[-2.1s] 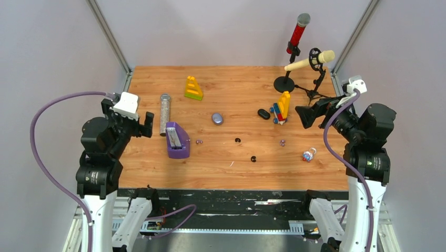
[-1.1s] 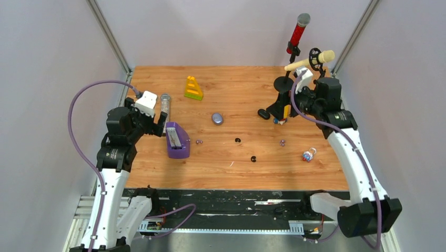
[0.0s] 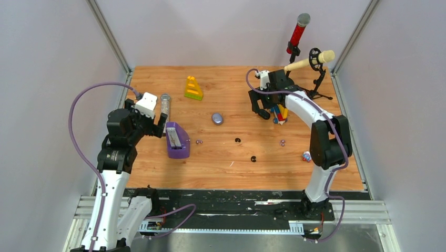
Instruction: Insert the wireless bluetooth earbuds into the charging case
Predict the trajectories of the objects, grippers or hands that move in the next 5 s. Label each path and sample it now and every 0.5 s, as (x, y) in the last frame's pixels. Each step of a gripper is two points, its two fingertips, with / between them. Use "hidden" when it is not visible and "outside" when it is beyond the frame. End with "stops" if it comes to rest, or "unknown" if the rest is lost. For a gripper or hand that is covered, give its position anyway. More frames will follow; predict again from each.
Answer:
robot's right gripper: (254, 109)/(270, 103) (254, 113)/(269, 107) (253, 114)/(268, 109) (251, 118)/(266, 112) (247, 123)/(260, 118) (246, 122)/(260, 115) (255, 121)/(268, 109) (255, 122)/(266, 110) (252, 122)/(264, 112) stops

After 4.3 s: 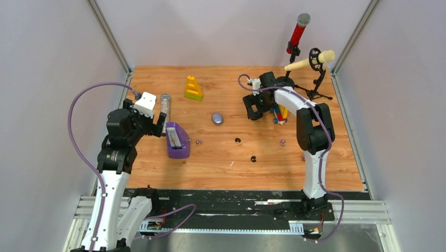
black earbud charging case: hidden hidden hidden hidden (249, 116) (251, 125) (252, 128) stops
robot's left gripper: (141, 110)/(162, 118) (141, 110)/(162, 118) (140, 110)/(162, 118) (136, 101)/(159, 109) (181, 67)/(197, 81) (223, 92)/(234, 104) (240, 110)/(249, 121) (244, 114)/(251, 125) (248, 123)/(254, 134) (247, 122)/(253, 134) (243, 116)/(249, 129)
robot's right gripper: (249, 118)/(264, 111) (251, 119)/(265, 114) (251, 119)/(263, 114) (253, 120)/(264, 114) (245, 112)/(255, 99) (250, 133)/(257, 117) (248, 136)/(254, 119) stops

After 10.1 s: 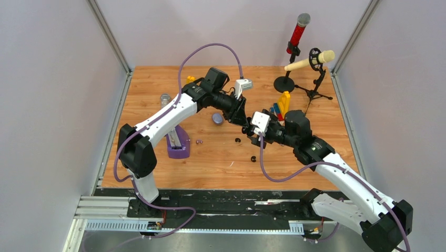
robot's left gripper: (247, 124)/(249, 126) (245, 116)/(252, 126) (207, 100)/(217, 112) (198, 110)/(208, 125) (197, 110)/(207, 124) (201, 106)/(211, 120) (213, 106)/(223, 116) (229, 110)/(238, 120) (229, 110)/(238, 121) (207, 114)/(216, 129) (197, 117)/(206, 133)

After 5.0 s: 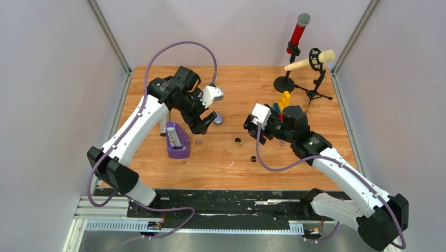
robot's left gripper: (197, 117)/(206, 133) (197, 117)/(206, 133) (198, 116)/(208, 132) (199, 115)/(209, 131) (200, 114)/(209, 130) (201, 114)/(210, 129) (202, 110)/(212, 125) (203, 111)/(212, 126) (203, 111)/(212, 126) (203, 109)/(212, 125) (213, 100)/(223, 116)

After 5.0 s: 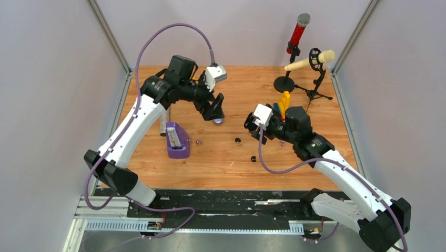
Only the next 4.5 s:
black earbud charging case: (249, 122) (246, 123) (246, 124) (245, 124) (245, 124) (245, 124) (245, 123) (242, 120) (224, 123) (202, 128)
robot's left gripper: (216, 101)/(224, 116) (233, 109)/(242, 118) (243, 114)/(249, 121) (244, 118)/(249, 124) (246, 121)/(248, 123) (246, 121)/(247, 122) (246, 121)/(247, 122) (244, 119)/(245, 120) (211, 110)/(213, 111) (198, 124)/(200, 126)
robot's right gripper: (250, 131)/(257, 115) (246, 133)/(253, 117) (245, 132)/(253, 116) (245, 130)/(253, 114) (245, 131)/(253, 115) (245, 131)/(253, 115) (244, 132)/(253, 115) (243, 135)/(254, 113) (249, 140)/(259, 119) (252, 149)/(260, 132)

